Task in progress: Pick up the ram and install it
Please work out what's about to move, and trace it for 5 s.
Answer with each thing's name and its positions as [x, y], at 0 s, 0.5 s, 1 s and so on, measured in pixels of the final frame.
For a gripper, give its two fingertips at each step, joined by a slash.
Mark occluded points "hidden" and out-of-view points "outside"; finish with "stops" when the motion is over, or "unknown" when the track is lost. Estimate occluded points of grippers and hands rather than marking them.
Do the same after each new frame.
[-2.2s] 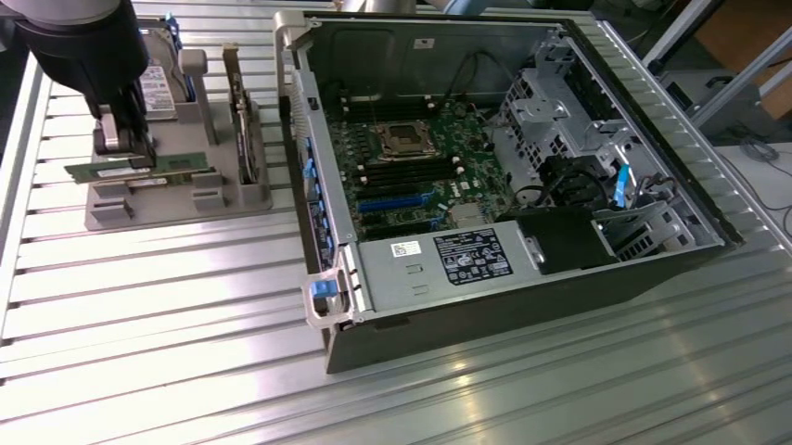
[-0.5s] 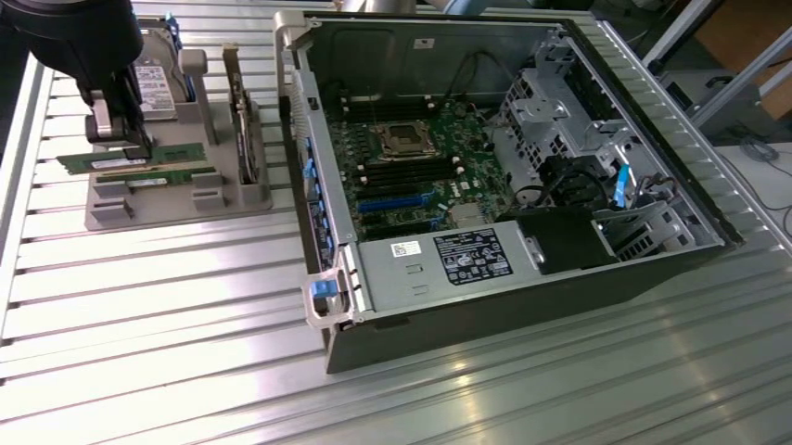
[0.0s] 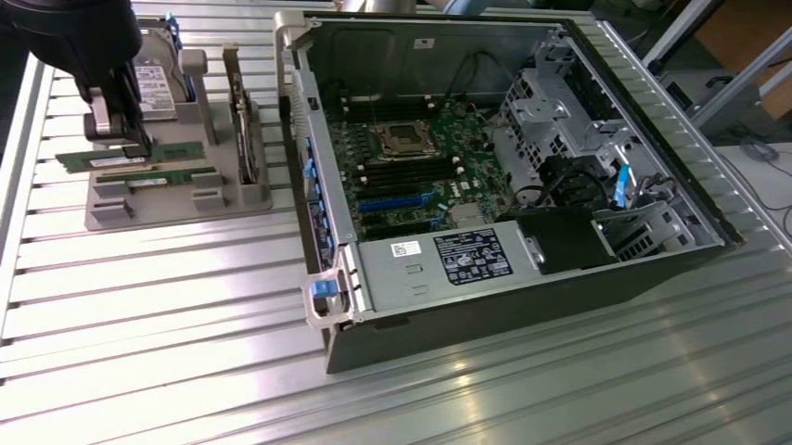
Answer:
green RAM stick: [131, 157] [130, 155] [129, 154] [127, 152] [126, 150] [125, 147] [123, 144] [121, 141] [120, 138] [118, 135] [116, 131]
robot gripper: [137, 157]/[137, 151] [136, 154]/[136, 148] [135, 152]/[135, 146] [134, 151]/[134, 145] [133, 148]/[133, 142] [132, 146]/[132, 140] [130, 143]/[130, 137] [128, 140]/[128, 133] [127, 137]/[127, 131] [125, 133]/[125, 126] [123, 128]/[123, 122]

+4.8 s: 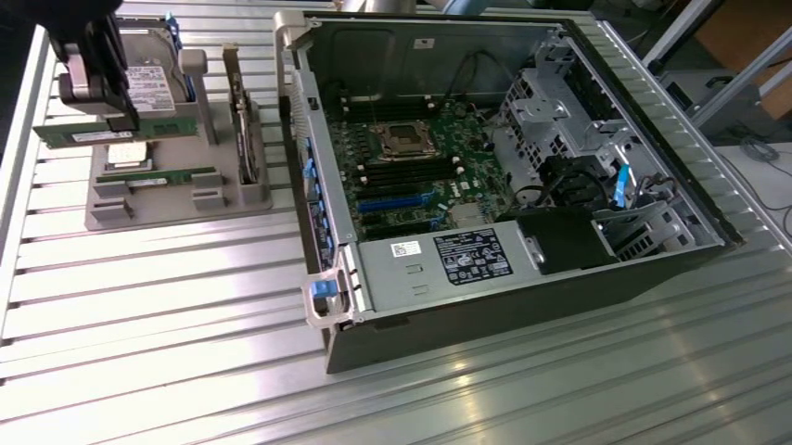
green RAM stick: [116, 132] [114, 129] [112, 126] [110, 123] [108, 119] [106, 115] [103, 110] [101, 105] [99, 100] [96, 96] [93, 92]
robot gripper: [124, 130]/[124, 124] [122, 126]/[122, 120] [120, 123]/[120, 117] [118, 119]/[118, 113] [117, 116]/[117, 109] [114, 111]/[114, 105] [112, 106]/[112, 100] [109, 102]/[109, 96] [106, 97]/[106, 91] [104, 93]/[104, 87] [102, 89]/[102, 83]

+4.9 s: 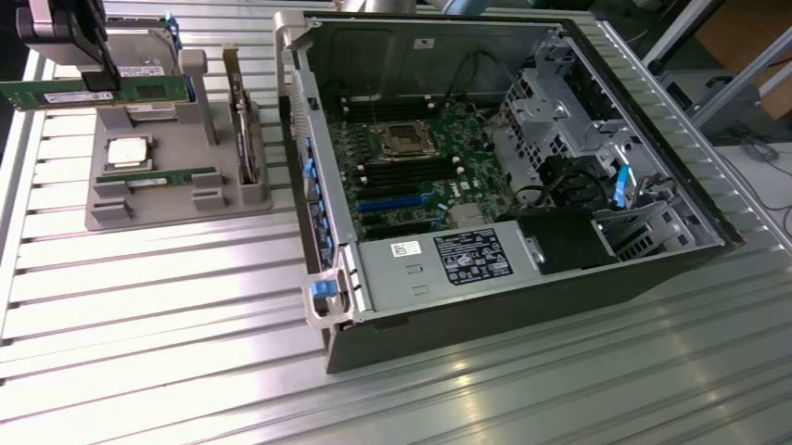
green RAM stick: [94, 93] [91, 88] [88, 83] [84, 78] [82, 74] [88, 72] [100, 72] [116, 71] [130, 70] [142, 70] [154, 70]
robot gripper: [103, 90]/[103, 84] [100, 86]/[100, 80] [97, 80]/[97, 74] [94, 74]/[94, 68] [92, 71]/[92, 64] [99, 69]/[99, 63] [112, 68]/[112, 62] [127, 68]/[127, 62] [140, 68]/[140, 62] [152, 68]/[152, 62] [164, 68]/[164, 62]

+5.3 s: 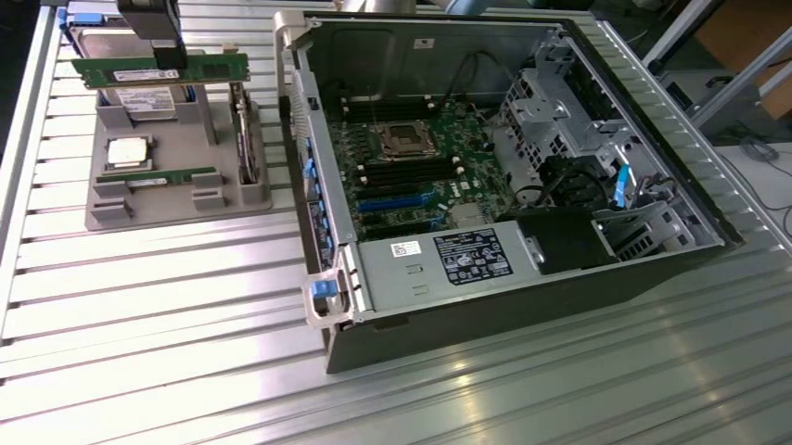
green RAM stick: [161, 70] [179, 70] [194, 70] [209, 69] [224, 69] [242, 69] [259, 69] [277, 68] [293, 68] [303, 68] [313, 68]
robot gripper: [171, 68]/[171, 62] [189, 67]/[189, 61] [204, 67]/[204, 61] [218, 67]/[218, 61] [234, 67]/[234, 61] [251, 66]/[251, 60] [268, 66]/[268, 60] [286, 66]/[286, 60] [302, 66]/[302, 59] [312, 66]/[312, 59] [323, 66]/[323, 59]

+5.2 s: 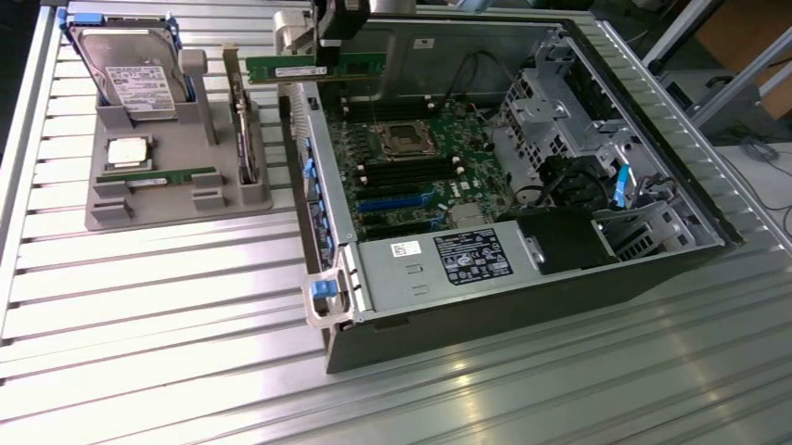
green RAM stick: [317, 68] [332, 67] [351, 67] [372, 67] [387, 67] [400, 67] [410, 67] [420, 67] [430, 67] [442, 67] [453, 67]
robot gripper: [327, 66]/[327, 59] [342, 66]/[342, 59] [361, 65]/[361, 59] [384, 64]/[384, 58] [398, 64]/[398, 58] [411, 64]/[411, 58] [421, 64]/[421, 58] [431, 64]/[431, 58] [442, 64]/[442, 58] [454, 64]/[454, 58] [466, 64]/[466, 58]

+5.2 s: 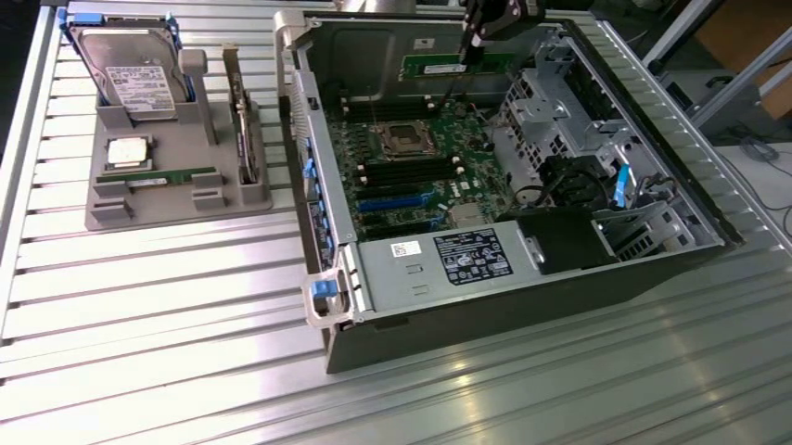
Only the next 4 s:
green RAM stick: [458, 67] [469, 66] [475, 66] [474, 67] [472, 69] [470, 72] [469, 74] [466, 78] [464, 82]
robot gripper: [470, 64]/[470, 58] [480, 64]/[480, 58] [485, 65]/[485, 58] [484, 65]/[484, 59] [483, 68]/[483, 61] [481, 70]/[481, 64] [480, 73]/[480, 67] [478, 77]/[478, 71] [476, 80]/[476, 74]

